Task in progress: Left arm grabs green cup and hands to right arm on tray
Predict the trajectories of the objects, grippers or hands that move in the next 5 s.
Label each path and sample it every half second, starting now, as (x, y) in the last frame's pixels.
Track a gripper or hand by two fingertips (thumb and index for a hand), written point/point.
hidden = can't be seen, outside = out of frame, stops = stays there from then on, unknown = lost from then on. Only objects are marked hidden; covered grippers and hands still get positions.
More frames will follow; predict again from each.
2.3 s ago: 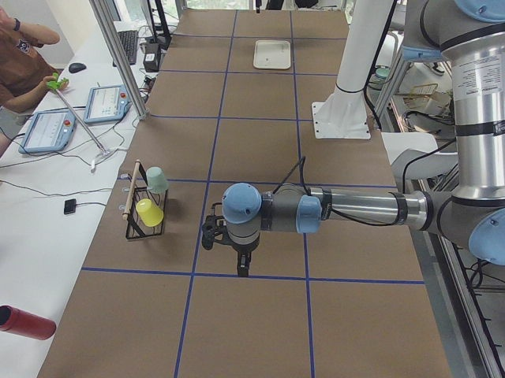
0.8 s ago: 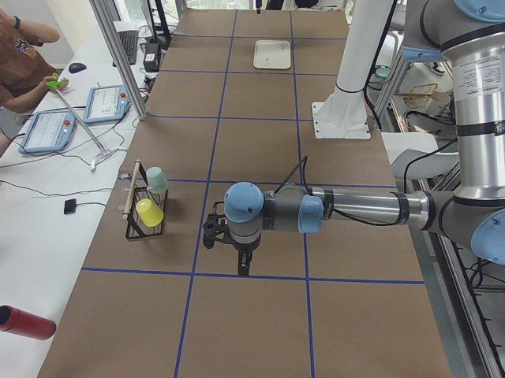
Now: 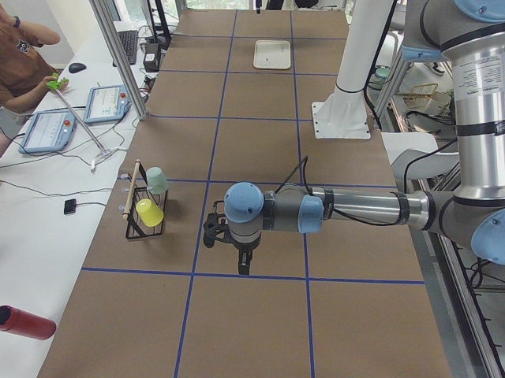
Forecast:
pale green cup: (157, 180) (157, 180) (157, 180) (157, 180) (157, 180) (157, 180) (157, 180) (157, 180) (157, 180) (157, 180) (154, 169)
hand in image on the right: (2, 16)/(0, 7) (14, 41)/(16, 40) (26, 66)/(31, 73) outside outside outside outside outside outside outside outside
robot's left gripper: (245, 268)/(249, 239) (242, 258)/(246, 230) (235, 239)/(238, 212) (213, 202)/(219, 180) (187, 178)/(194, 160) (170, 173)/(178, 157) (160, 180)/(168, 165) (155, 183)/(163, 168) (152, 184)/(161, 169) (152, 183)/(159, 171) (145, 175)/(151, 165)
robot's right gripper: (259, 14)/(261, 8) (259, 15)/(261, 9) (258, 15)/(259, 9) (257, 18)/(257, 13) (257, 21)/(257, 15) (258, 24)/(257, 19) stops

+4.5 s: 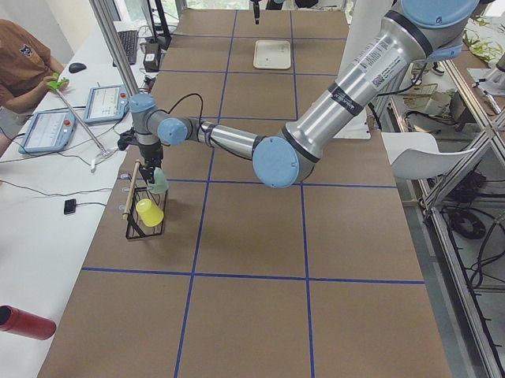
pale green cup: (157, 180) (154, 169) (153, 157) (174, 128) (203, 101) (223, 80) (236, 62) (249, 44) (256, 34) (260, 30) (261, 28)
robot's left gripper: (152, 183)/(159, 171) (144, 175)/(151, 164) (147, 159)/(153, 148) (165, 133)/(169, 121) (207, 102)/(206, 90) (231, 83)/(226, 70) (244, 63)/(237, 50) (254, 48)/(244, 38) (261, 43)/(249, 35) (264, 39)/(251, 32) (266, 37)/(253, 31)
robot's right gripper: (258, 25)/(257, 19) (258, 25)/(256, 19) (257, 25)/(256, 19) (255, 26)/(253, 21) (247, 29)/(245, 25) (245, 36)/(245, 35) (248, 40)/(249, 43) (256, 38)/(256, 45) (263, 32)/(263, 45) (268, 31)/(270, 48) (264, 26)/(267, 45)

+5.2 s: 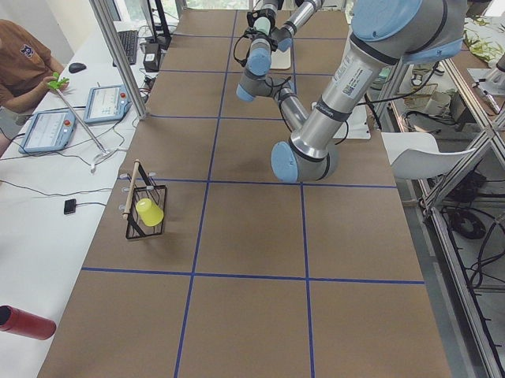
pale green cup: (262, 27) (265, 25) (266, 24) (267, 24) (269, 24) (261, 30) (252, 38) (243, 41) (238, 41) stops
robot's left gripper: (267, 36)/(255, 29) (270, 33)/(258, 27) (271, 33)/(258, 27) (273, 34)/(261, 28) (275, 35)/(259, 28) (272, 38)/(254, 28) (256, 53)/(239, 40) (230, 80)/(217, 61) (213, 110)/(203, 90) (207, 129)/(199, 108) (203, 137)/(195, 116)
robot's right gripper: (263, 26)/(267, 45) (265, 27)/(268, 45) (268, 28)/(270, 43) (270, 31)/(271, 39) (271, 34)/(271, 34) (268, 34)/(268, 34) (254, 44)/(254, 45) (243, 44)/(243, 44) stops

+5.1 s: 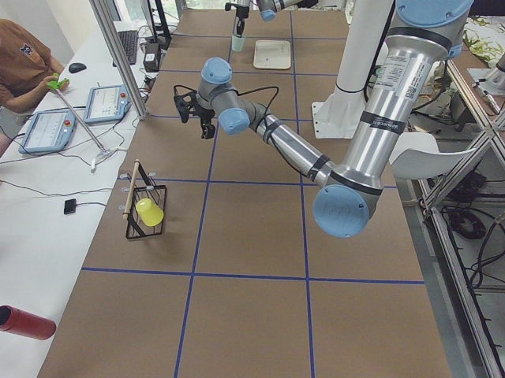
pale green cup: (238, 43) (251, 43) (264, 43) (271, 43) (272, 45) stops
reacher tool with green handle: (80, 123) (61, 131) (42, 140) (23, 143) (11, 145) (8, 149) (5, 146) (1, 135) (4, 144) (9, 146) (16, 139)
black bottle: hidden hidden hidden hidden hidden hidden hidden hidden (18, 210) (26, 202) (40, 187)
hand in image on the left: (55, 76)/(59, 83) (49, 79)/(54, 87) (43, 82)/(48, 90) (41, 89)/(45, 98) (43, 96)/(43, 106) (43, 100)/(39, 111) (33, 97)/(31, 108) (16, 90)/(17, 101) (10, 79)/(13, 89) (7, 74)/(11, 84) (6, 77)/(8, 87)
hand in image on the right: outside outside (50, 85)/(47, 93) (49, 93)/(45, 100) (46, 102)/(41, 109) (44, 104)/(38, 113) (36, 100)/(30, 109) (23, 89)/(16, 99) outside outside outside
robot's left gripper: (203, 137)/(195, 117) (204, 141)/(196, 120) (206, 143)/(200, 123) (207, 141)/(201, 121) (207, 140)/(201, 119) (208, 139)/(201, 118) (209, 138)/(202, 118) (212, 141)/(208, 121) (223, 180)/(227, 159) (241, 223)/(249, 200) (251, 238)/(258, 213)
robot's right gripper: (239, 41)/(240, 41) (249, 40)/(249, 39) (267, 39)/(267, 39) (271, 41)/(271, 40) (272, 43)/(272, 42) (273, 46)/(273, 44) (272, 42)/(270, 37) (266, 32)/(264, 27) (259, 20)/(257, 15) (256, 10)/(255, 5) (252, 6)/(253, 0)

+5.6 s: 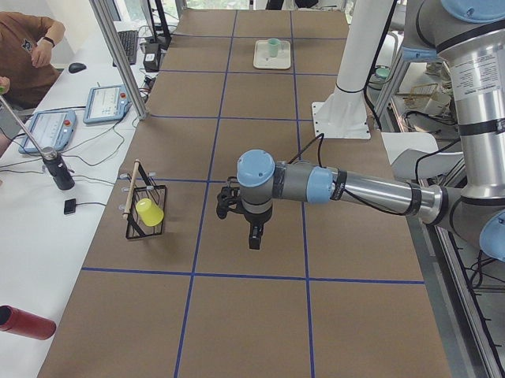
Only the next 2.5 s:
reacher tool with green handle: (24, 130) (20, 133) (16, 135) (17, 135) (36, 128) (52, 122)
black bottle: (58, 169) (58, 164) (58, 158) (57, 141) (56, 95) (54, 52)
hand in image on the left: (5, 80)/(6, 90) outside outside outside outside (34, 74)/(37, 81)
hand in image on the right: (32, 57)/(34, 66) (38, 83)/(43, 91) (43, 109)/(52, 116) (46, 117)/(57, 122) (42, 73)/(52, 78) (39, 32)/(47, 37)
robot's left gripper: (256, 245)/(261, 219) (249, 260)/(252, 232) stops

